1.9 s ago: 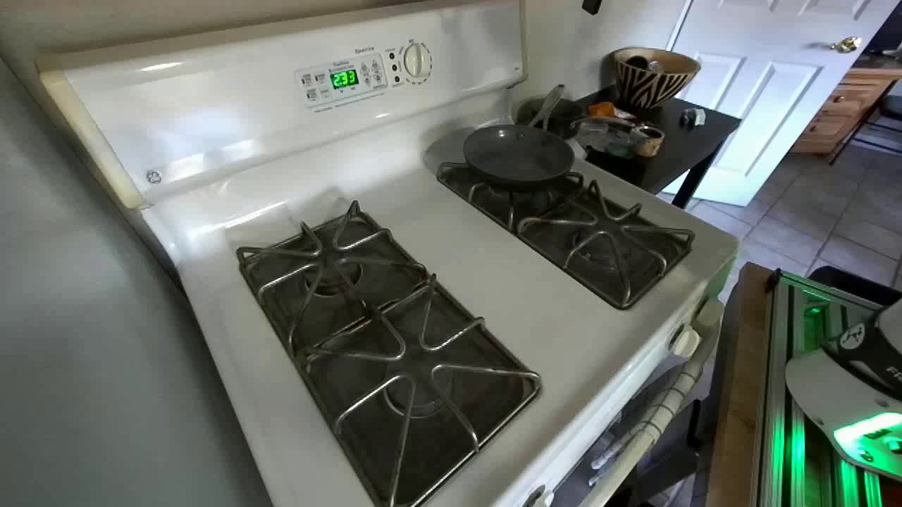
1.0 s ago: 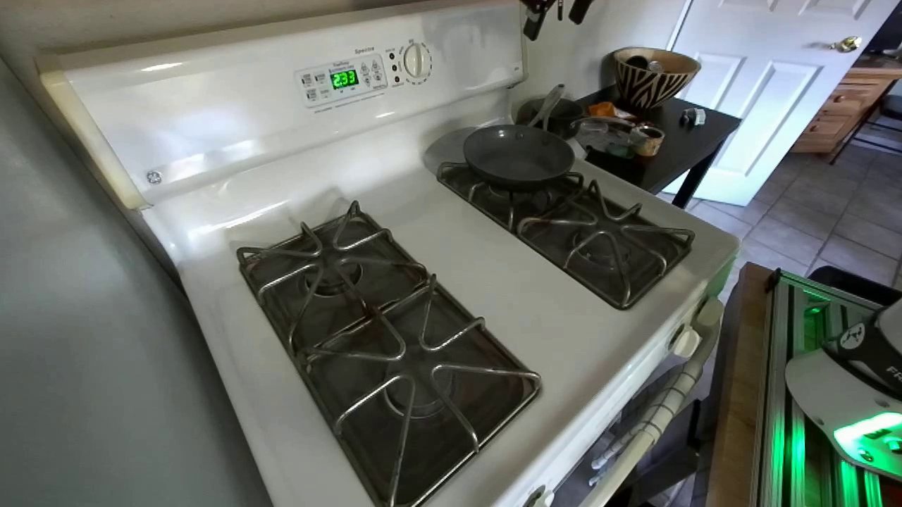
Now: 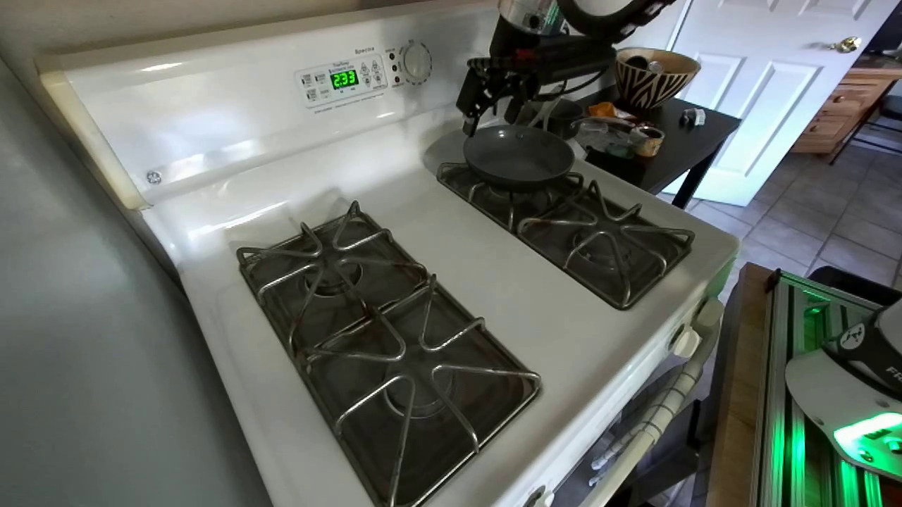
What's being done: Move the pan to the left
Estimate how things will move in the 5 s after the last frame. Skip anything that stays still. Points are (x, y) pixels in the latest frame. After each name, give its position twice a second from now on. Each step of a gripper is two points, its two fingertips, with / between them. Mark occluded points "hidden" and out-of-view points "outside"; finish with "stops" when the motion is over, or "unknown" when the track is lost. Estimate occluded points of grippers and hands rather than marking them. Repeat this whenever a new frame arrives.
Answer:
gray frying pan: (520, 152) (521, 153) (521, 154) (517, 153) (513, 151) (510, 151) (512, 155) (512, 160) (500, 167) (491, 170) (487, 171)
gripper: (507, 122)/(470, 134) (504, 152)/(468, 166) (489, 161)/(465, 170) (488, 160)/(452, 173) (469, 171)/(456, 176) (462, 169)/(458, 170) (466, 171)/(464, 172) (463, 181)/(460, 183) (448, 185)/(445, 186) (437, 186)/(433, 186) (436, 185)/(433, 186)

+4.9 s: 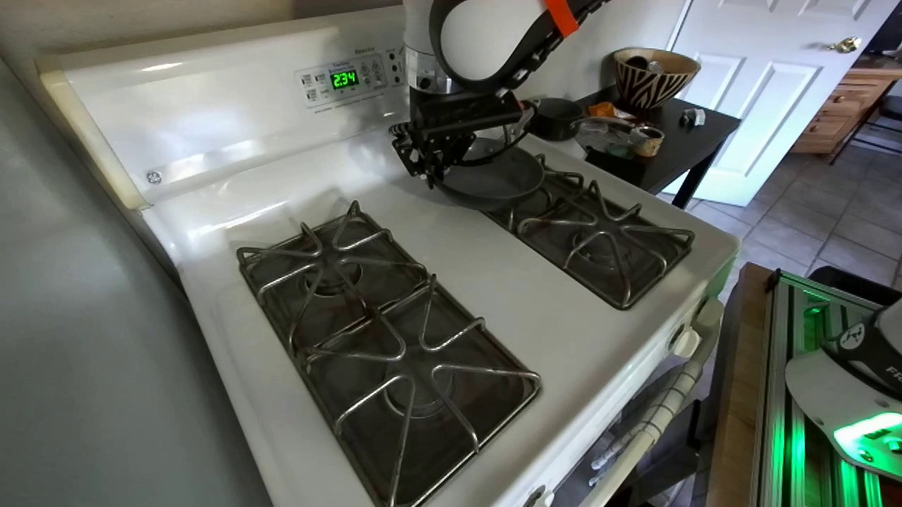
gray frying pan: (489, 170) (481, 172) (475, 175) (469, 178) (464, 182) (461, 183) (456, 188) (452, 200) (451, 212) stops
gripper: (436, 185)/(433, 186) (430, 185)/(426, 186) (421, 191)/(417, 192) (416, 192)/(412, 193) (409, 200)/(406, 201) (408, 201)/(405, 203) (402, 206)/(399, 207) (394, 227)/(391, 229) (393, 228)/(390, 229) (380, 208)/(376, 209) (402, 205)/(367, 212)

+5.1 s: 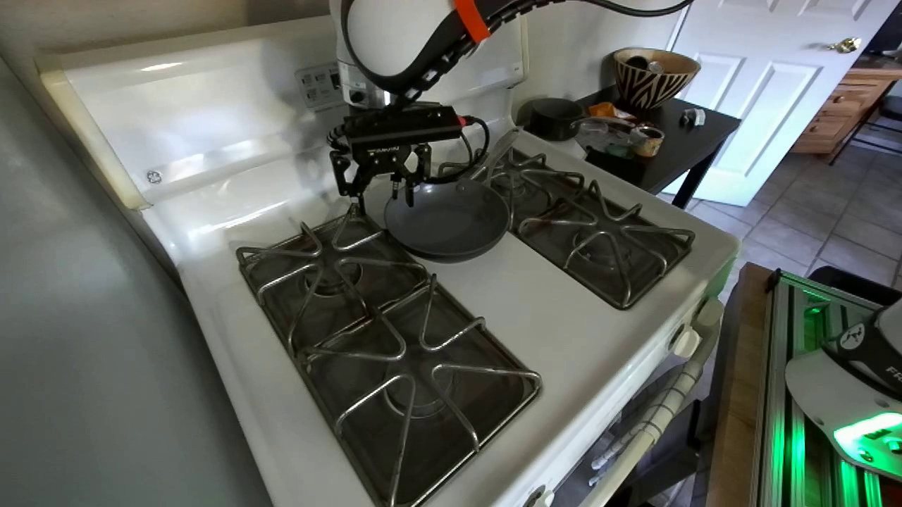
gray frying pan: (450, 215) (450, 215) (449, 214) (448, 213) (445, 211) (430, 208) (416, 206) (405, 210) (393, 215) (383, 218) (369, 220)
gripper: (408, 205)/(367, 214) (412, 213)/(367, 224) (398, 224)/(385, 227) (394, 223)/(389, 224) (388, 216)/(386, 217) (374, 214)/(372, 215) (356, 211)/(354, 211) (343, 212)/(341, 213) (328, 213)/(326, 213) (314, 217)/(311, 217) (298, 222)/(295, 222)

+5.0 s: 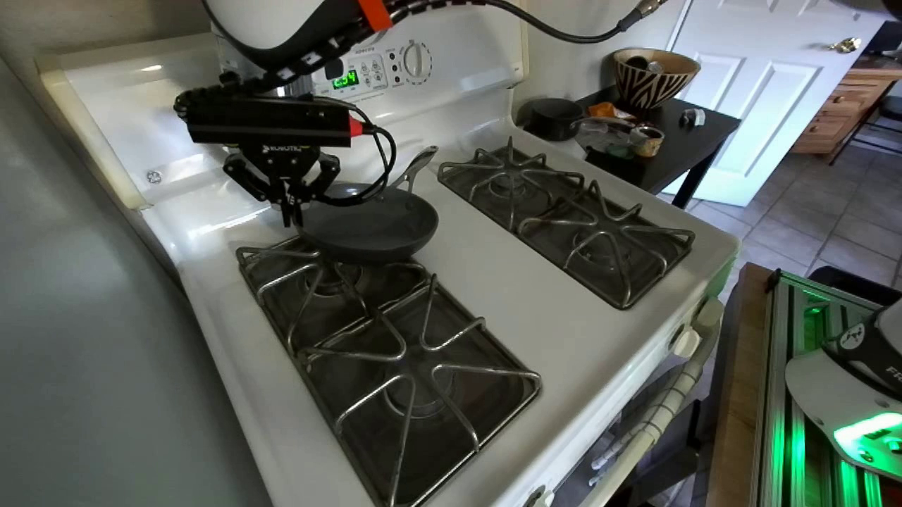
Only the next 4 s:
gray frying pan: (369, 220) (359, 222) (356, 224) stops
gripper: (298, 222)/(295, 222) (288, 225)/(285, 225) (278, 238)/(276, 238) (269, 246)/(266, 246) (275, 230)/(237, 231) (314, 181)/(240, 188) (347, 117)/(285, 128) (394, 91)/(342, 109) (423, 85)/(373, 105)

